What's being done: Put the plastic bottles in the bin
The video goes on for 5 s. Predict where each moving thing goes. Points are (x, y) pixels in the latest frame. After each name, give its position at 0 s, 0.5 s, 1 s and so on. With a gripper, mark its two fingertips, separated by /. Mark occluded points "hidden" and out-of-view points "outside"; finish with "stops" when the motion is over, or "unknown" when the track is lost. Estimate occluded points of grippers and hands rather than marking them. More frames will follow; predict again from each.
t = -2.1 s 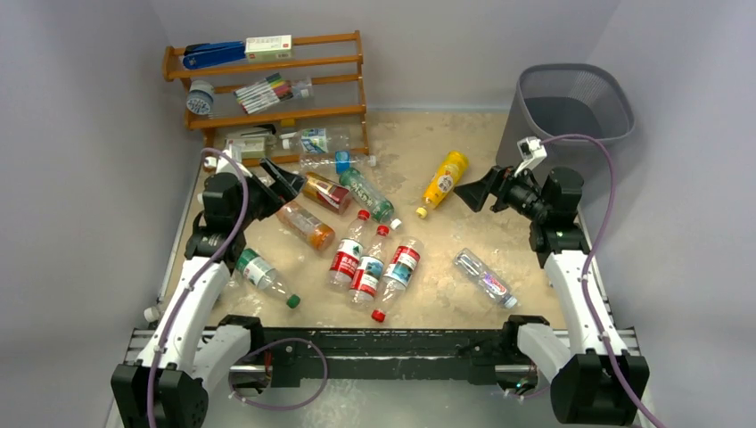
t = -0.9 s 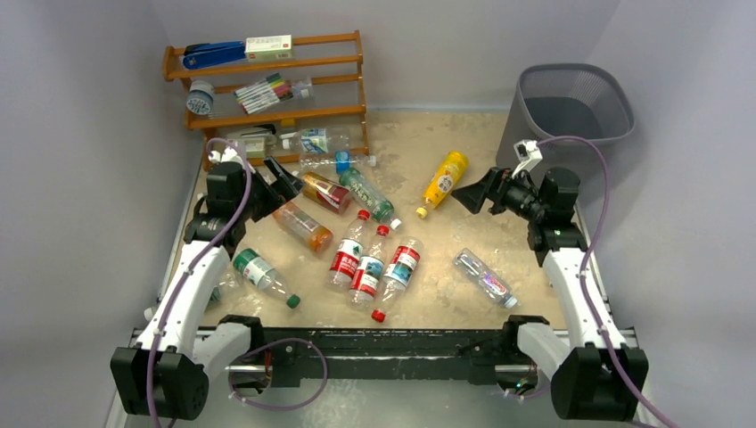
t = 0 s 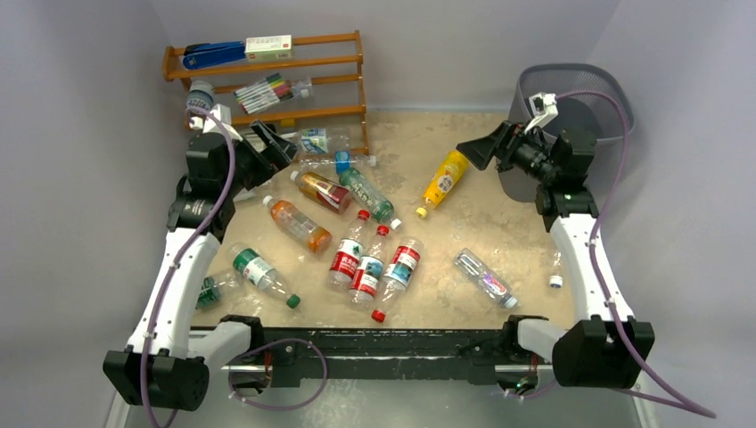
yellow bottle: (442, 183) (442, 183) (442, 183) (442, 183) (442, 183) (442, 183) (442, 184) (445, 177) (463, 117) (527, 57) (573, 71)
robot's left gripper: (271, 164)/(298, 146) (277, 181)/(303, 162) (278, 195)/(306, 177) (276, 202)/(304, 183) (282, 195)/(311, 180) (282, 208)/(310, 193) (284, 208)/(314, 195) (280, 198)/(310, 184) (279, 204)/(309, 189) stops
robot's right gripper: (459, 145)/(480, 142) (463, 164)/(486, 171) (467, 180)/(492, 190) (442, 177)/(466, 189) (433, 165)/(460, 178) (437, 164)/(464, 176) (434, 166)/(459, 175) (439, 170)/(457, 175) (457, 92)/(479, 97) (554, 21)/(583, 31) (602, 25)/(632, 37)

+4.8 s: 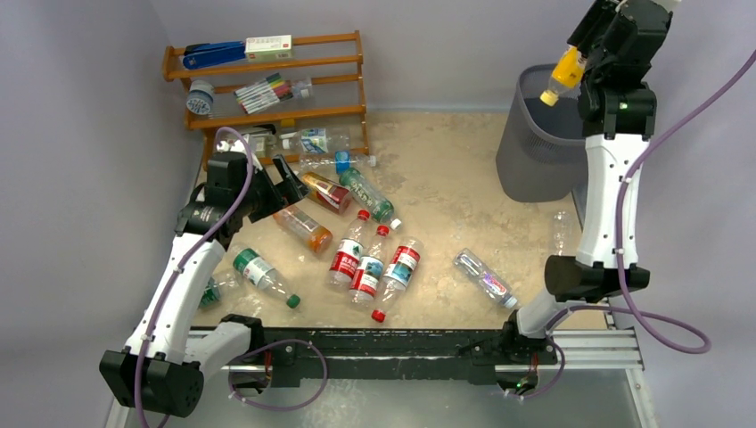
yellow bottle: (573, 60) (570, 97) (550, 145) hidden (550, 145) stops
green bottle with white cap: (369, 196) (369, 196) (369, 196) (369, 196) (369, 196) (369, 196) (366, 197) (373, 197) (441, 128) (513, 54) (549, 80)
robot's left gripper: (279, 204)/(309, 190) (280, 203)/(311, 189) (281, 203)/(312, 188) (282, 207)/(312, 193) (283, 208)/(313, 193) (282, 212)/(312, 197) (282, 214)/(312, 199) (282, 214)/(312, 199) (283, 214)/(313, 199) (285, 214)/(315, 200) (306, 217)/(335, 206)
robot's right gripper: (594, 18)/(624, 30) (589, 33)/(631, 47) (554, 37)/(596, 46) (446, 100)/(478, 97) (390, 157)/(414, 149) (359, 196)/(380, 185) (359, 204)/(380, 192) (368, 202)/(382, 193) (386, 130)/(404, 122) (498, 54)/(522, 53) (585, 47)/(610, 54)

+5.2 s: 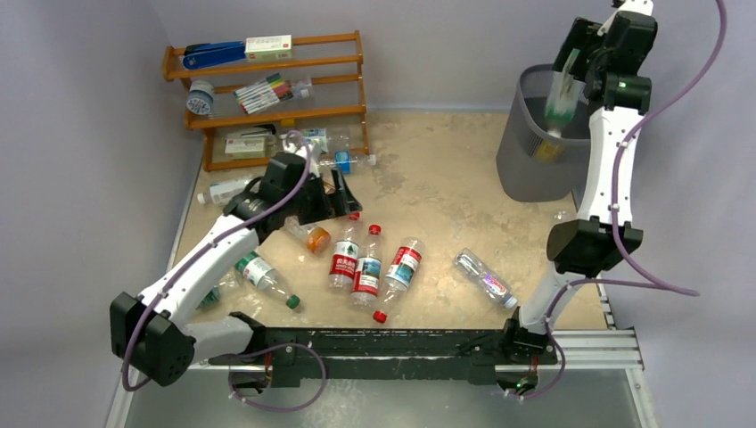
green bottle with white cap: (565, 96) (556, 121) (549, 138) stops
clear bottle with purple label: (486, 278) (486, 278) (486, 278) (487, 279) (489, 278) (492, 275) (495, 273) (495, 273) (495, 273) (480, 271) (464, 257)
robot's left gripper: (331, 215)/(361, 207) (409, 217)/(441, 227) (456, 237)/(476, 268) (470, 254)/(476, 290) (483, 251)/(487, 287) (480, 254)/(484, 287) (456, 263)/(459, 286) (462, 249)/(470, 281) (475, 260)/(481, 292) (469, 272)/(472, 287) (440, 252)/(446, 269)
robot's right gripper: (563, 56)/(601, 66) (557, 77)/(598, 89) (552, 81)/(595, 92) (534, 107)/(573, 116) (531, 107)/(570, 116) (528, 114)/(566, 123) (526, 115)/(563, 124) (521, 121)/(557, 129) (520, 121)/(556, 129) (519, 131)/(555, 139) (513, 139)/(549, 144)

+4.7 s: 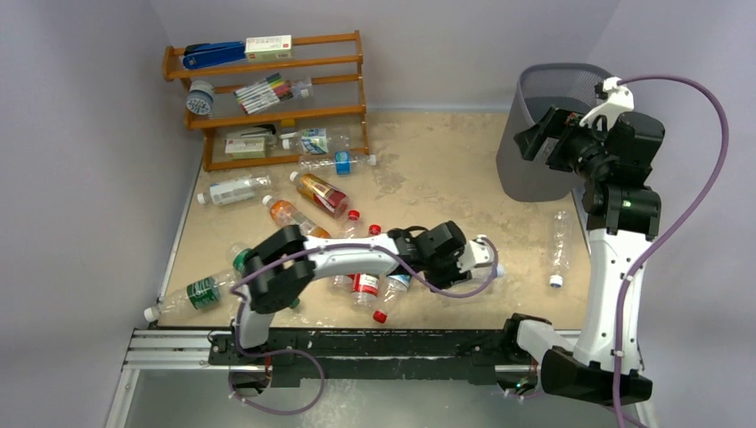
clear bottle with purple label: (468, 271) (461, 245) (435, 220) (422, 203) (429, 199) (433, 199) (437, 204) (435, 202) (434, 197) (435, 180) (468, 121)
robot's left gripper: (446, 270)/(450, 286) (432, 248)/(440, 264) (407, 232)/(420, 246) (398, 220)/(412, 232) (407, 217)/(421, 228) (413, 217)/(427, 227) (416, 220)/(430, 231) (416, 218)/(431, 229) (412, 213)/(436, 230) (393, 204)/(422, 223) (377, 199)/(409, 217)
robot's right gripper: (519, 135)/(555, 142) (496, 161)/(526, 164) (479, 184)/(500, 190) (469, 190)/(478, 202) (469, 176)/(478, 186) (443, 175)/(457, 184) (440, 176)/(452, 183) (442, 176)/(449, 180) (440, 173)/(447, 177) (444, 146)/(453, 150) (478, 85)/(490, 89)

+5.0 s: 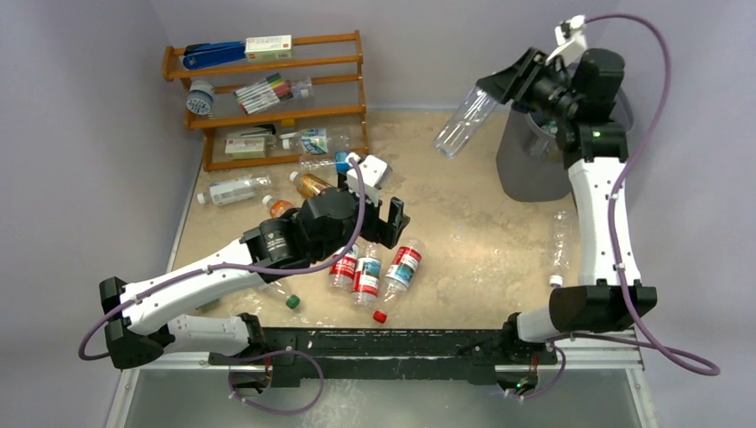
clear bottle with purple label: (470, 117) (532, 60) (586, 73) (567, 132) (566, 144) stops
clear unlabelled bottle: (559, 247) (559, 247) (559, 247) (559, 247) (559, 247) (559, 247) (559, 247) (559, 247) (559, 247) (553, 243) (541, 236)
robot's left gripper: (377, 198)/(409, 217) (372, 200)/(404, 219) (372, 203)/(405, 222) (377, 203)/(409, 223) (381, 204)/(413, 224) (380, 205)/(411, 226) (373, 210)/(403, 231) (370, 215)/(398, 238) (372, 219)/(400, 241) stops
robot's right gripper: (482, 81)/(494, 85) (557, 21)/(574, 28) (614, 30)/(638, 41) (589, 41)/(628, 55) (588, 94)/(631, 109) (548, 177)/(585, 194) (536, 206)/(570, 225) (541, 219)/(568, 243) (552, 232)/(579, 254) (544, 232)/(571, 250) (537, 224)/(554, 239)

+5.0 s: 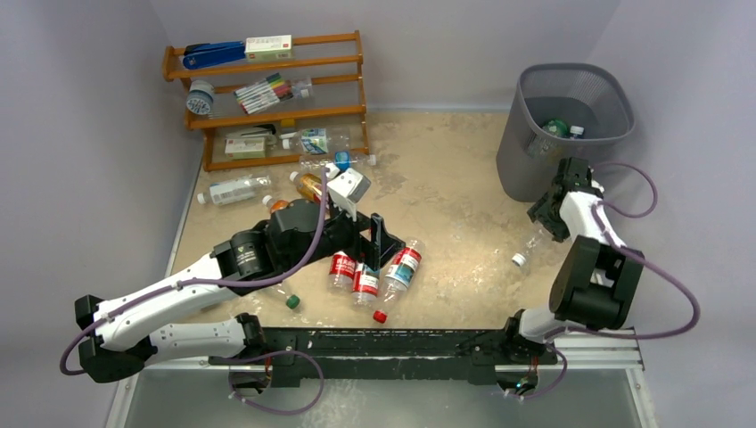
clear unlabelled bottle: (540, 235) (496, 227) (488, 200) (521, 108) (561, 67) (552, 94) (546, 116) stops
robot's left gripper: (376, 222)/(404, 243) (367, 217)/(396, 237) (369, 221)/(399, 240) (372, 233)/(402, 252) (381, 240)/(410, 254) (386, 244)/(413, 260) (377, 239)/(406, 255) (369, 234)/(402, 246) (366, 231)/(402, 238) (350, 226)/(389, 230) (324, 232)/(362, 229)
robot's right gripper: (536, 222)/(553, 237) (491, 209)/(509, 222) (480, 187)/(498, 198) (493, 96)/(514, 104) (573, 19)/(593, 32) (555, 56)/(585, 74) (562, 46)/(601, 61) (489, 142)/(517, 149) (459, 183)/(481, 189) (447, 204)/(468, 210) (432, 224)/(454, 231)

